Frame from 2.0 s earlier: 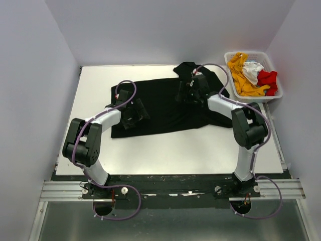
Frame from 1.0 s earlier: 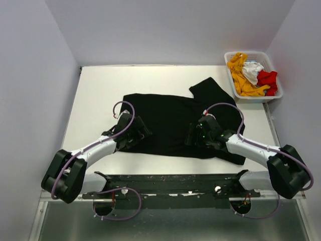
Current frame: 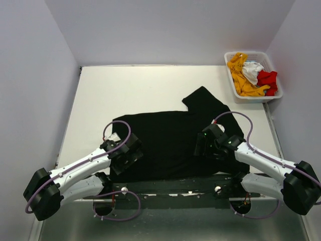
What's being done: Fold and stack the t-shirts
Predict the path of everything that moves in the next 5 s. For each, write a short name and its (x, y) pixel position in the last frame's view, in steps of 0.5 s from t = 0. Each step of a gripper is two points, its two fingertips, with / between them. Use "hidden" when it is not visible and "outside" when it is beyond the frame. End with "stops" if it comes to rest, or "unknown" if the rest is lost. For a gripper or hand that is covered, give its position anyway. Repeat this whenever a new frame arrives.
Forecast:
robot's left gripper: (124, 169)/(139, 157) (119, 158)/(132, 146) (117, 146)/(130, 134) (118, 136)/(131, 124) (117, 131)/(130, 119) (119, 125)/(132, 113) (117, 124)/(130, 113) (116, 122)/(128, 110) stops
robot's right gripper: (195, 153)/(211, 156) (196, 152)/(212, 156) (199, 147)/(216, 151) (207, 143)/(222, 151) (211, 137)/(226, 146) (214, 143)/(228, 153) (212, 130)/(228, 139) (195, 79)/(211, 83) (196, 80)/(210, 81) (197, 80)/(211, 81) (201, 86)/(209, 86)

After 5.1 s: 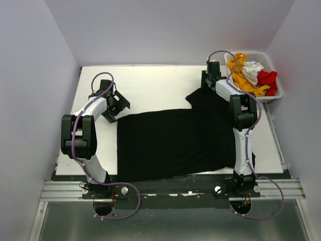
black t-shirt: (186, 139) (186, 139) (186, 138) (187, 135) (187, 134) (187, 134) (187, 133) (187, 130) (187, 122) (185, 124) (185, 129)
robot's left gripper: (118, 119)/(129, 108) (123, 115)/(135, 104) (123, 113)/(135, 102) (121, 115)/(133, 106) (129, 113)/(139, 104) (134, 118)/(139, 112) (137, 117)/(138, 116) (137, 109)/(138, 109) (135, 101)/(136, 100) (136, 109)/(137, 108) (137, 114)/(138, 113)
robot's right gripper: (203, 86)/(209, 86) (211, 87)/(211, 87) (215, 83)/(215, 83) (219, 81)/(220, 81) (220, 79)/(220, 79) (220, 77)/(220, 77) (219, 76)/(220, 76) (216, 75)/(217, 75) (214, 67)/(214, 67) (209, 80)/(209, 80) (211, 96)/(212, 96)

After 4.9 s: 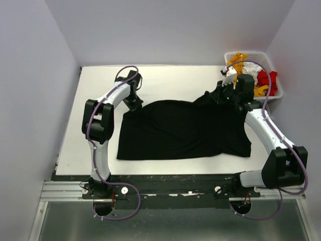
black t-shirt: (185, 129) (184, 134) (184, 135) (184, 135) (184, 136) (184, 136) (182, 137) (181, 141) (180, 144) stops
robot's left gripper: (137, 113)/(138, 112) (133, 120)/(134, 119) (131, 120)/(132, 119) (129, 129)/(131, 128) (128, 115)/(138, 107) (131, 116)/(133, 115) (129, 118)/(129, 118) (126, 139)/(129, 137) (115, 154)/(127, 145) (123, 141)/(139, 132) (129, 148)/(145, 141)
robot's right gripper: (211, 94)/(211, 94) (216, 106)/(217, 106) (222, 108)/(222, 108) (227, 113)/(227, 113) (225, 116)/(225, 116) (225, 116)/(225, 116) (225, 117)/(225, 117) (221, 133)/(222, 134) (217, 134)/(229, 144) (205, 119)/(218, 128) (201, 121)/(213, 128)

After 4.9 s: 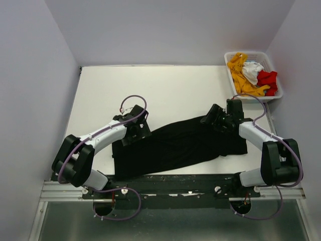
black t-shirt: (180, 145) (178, 146) (177, 146) (177, 146) (174, 140) (168, 123) (168, 126) (168, 127) stops
robot's left gripper: (131, 142)/(147, 136) (129, 148)/(145, 141) (129, 148)/(145, 141) (128, 149)/(144, 142) (128, 149)/(144, 142) (136, 161)/(153, 154) (139, 170)/(157, 167) (136, 159)/(154, 155) (132, 159)/(149, 154) (125, 157)/(141, 150) (129, 154)/(137, 150)
robot's right gripper: (202, 121)/(214, 128) (195, 127)/(206, 133) (192, 150)/(202, 153) (200, 126)/(214, 134) (194, 115)/(207, 123) (173, 82)/(185, 85) (169, 88)/(183, 86) (175, 97)/(190, 93) (187, 105)/(203, 103) (194, 121)/(211, 122) (171, 116)/(185, 116)

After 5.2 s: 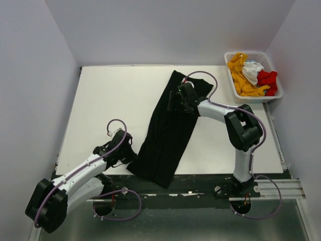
black t-shirt: (170, 128) (172, 121) (171, 123) (171, 123) (171, 123) (171, 124) (172, 126) (172, 123) (172, 109) (173, 105) (173, 105)
robot's left gripper: (137, 157)/(138, 157) (149, 160)/(149, 160) (148, 160)/(148, 159) (141, 167)/(148, 163) (148, 174)/(154, 173) (150, 176)/(151, 176) (152, 178)/(153, 178) (158, 167)/(159, 167) (158, 125)/(158, 125) (157, 106)/(158, 106) (154, 105)/(159, 103)
robot's right gripper: (169, 108)/(183, 109) (163, 93)/(177, 93) (168, 94)/(183, 94) (180, 138)/(195, 139) (184, 168)/(197, 170) (183, 174)/(192, 176) (187, 177)/(187, 177) (187, 163)/(187, 163) (184, 124)/(184, 124) (187, 106)/(188, 106) (183, 103)/(190, 106)

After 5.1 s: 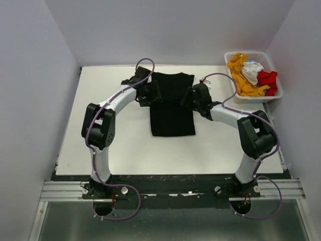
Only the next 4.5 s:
black t-shirt: (173, 104) (173, 104) (173, 104) (173, 104) (173, 104) (172, 105) (170, 114) (168, 122) (166, 117) (166, 109)
robot's left gripper: (151, 105)/(162, 101) (142, 126)/(157, 120) (140, 136)/(154, 130) (150, 132)/(158, 128) (156, 133)/(156, 133) (156, 133)/(156, 133) (150, 141)/(151, 141) (151, 158)/(151, 158) (151, 132)/(151, 132) (145, 101)/(145, 100)
robot's right gripper: (182, 101)/(192, 105) (174, 105)/(187, 108) (153, 98)/(164, 99) (166, 95)/(179, 97) (186, 119)/(200, 124) (190, 129)/(195, 131) (195, 139)/(195, 139) (193, 152)/(193, 152) (194, 119)/(194, 119) (190, 91)/(190, 91)

